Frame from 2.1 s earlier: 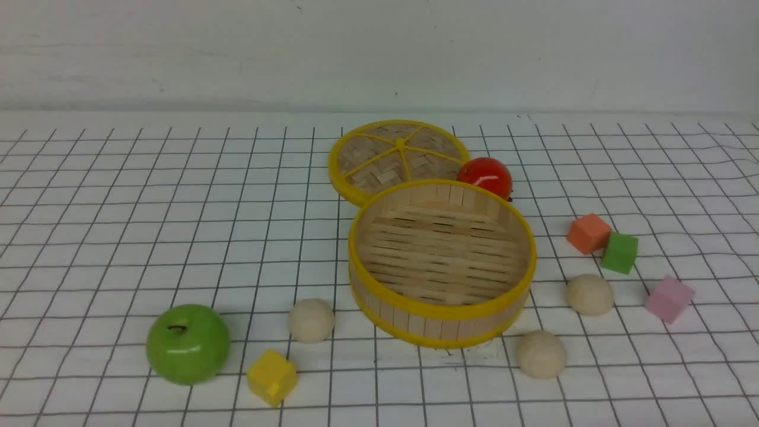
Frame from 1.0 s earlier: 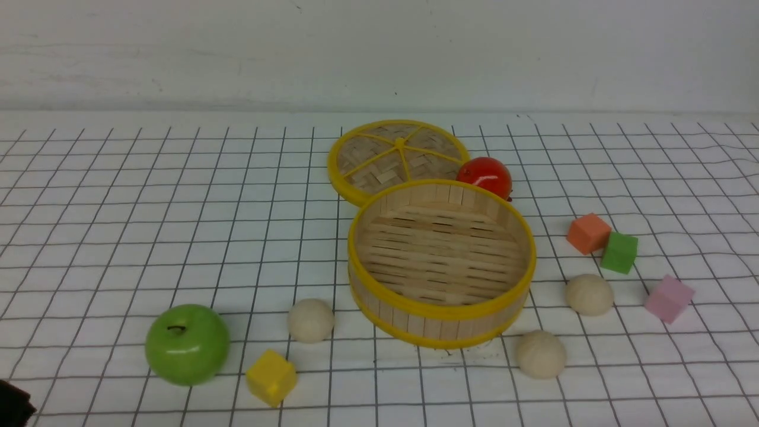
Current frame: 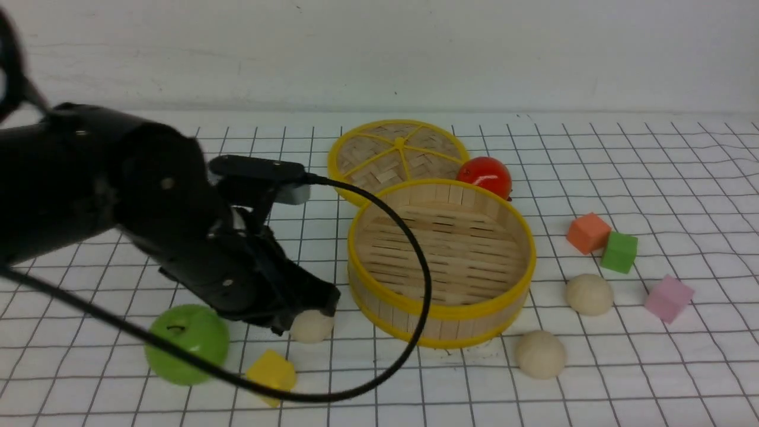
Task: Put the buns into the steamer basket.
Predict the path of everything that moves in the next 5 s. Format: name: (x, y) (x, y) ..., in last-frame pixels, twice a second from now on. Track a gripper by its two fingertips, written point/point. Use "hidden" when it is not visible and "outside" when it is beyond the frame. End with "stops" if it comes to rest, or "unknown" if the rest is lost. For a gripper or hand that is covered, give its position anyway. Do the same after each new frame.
beige bun: (312, 320) (312, 320) (311, 321) (338, 297) (406, 235) (398, 253) stops
robot's left gripper: (286, 317)/(287, 317) (298, 299)/(324, 307) (306, 308)/(332, 316) (318, 311)/(319, 311) (408, 220)/(409, 220) (382, 233)/(425, 249) (390, 192)/(390, 192) (194, 378)/(194, 378) (175, 408)/(175, 408) (175, 418)/(175, 418) (175, 420)/(175, 420)
robot's right gripper: outside outside outside outside outside outside outside outside (667, 370)/(669, 370) (548, 341)/(566, 336) (522, 339)/(545, 332)

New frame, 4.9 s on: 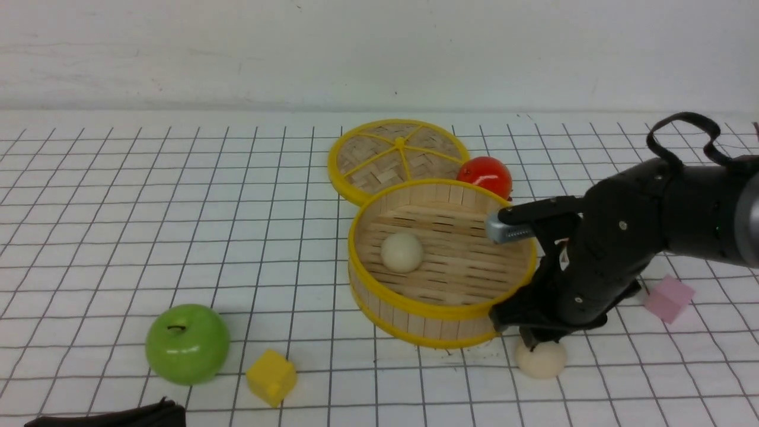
beige bun: (541, 355) (541, 321) (513, 294) (466, 273) stops
beige bun: hidden (589, 294) (589, 294) (589, 294) (589, 294) (589, 294) (591, 298) (594, 285) (500, 209) (458, 226) (453, 225)
robot's right gripper: (524, 337)/(548, 330) (543, 337)/(545, 336) (477, 237)/(480, 236) (463, 230)/(503, 221) (586, 285)/(612, 286) (579, 269)/(604, 271) (574, 279)/(598, 280) (596, 262)/(598, 262) (483, 196)/(486, 196) (443, 207)/(480, 204) (604, 256)/(617, 254)

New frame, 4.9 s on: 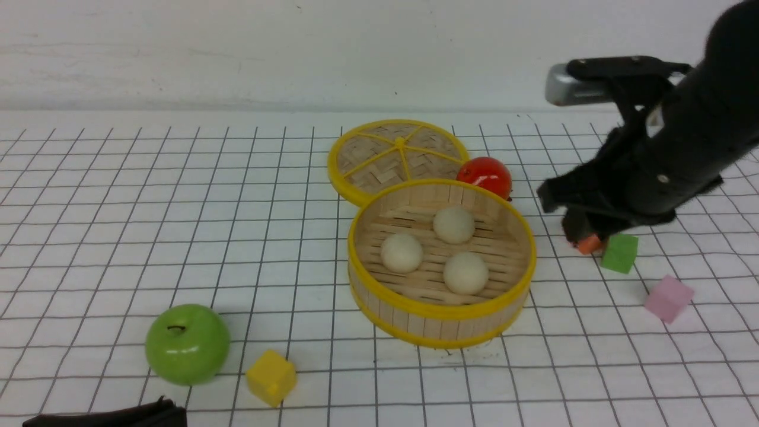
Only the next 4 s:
robot's left gripper: (171, 417)/(178, 423) (171, 417)/(178, 423) (170, 417)/(179, 424) (169, 417)/(179, 425) (168, 416)/(180, 426) (54, 331)/(69, 336) outside outside outside
robot's right gripper: (569, 231)/(595, 227) (720, 351)/(720, 351) outside outside stops

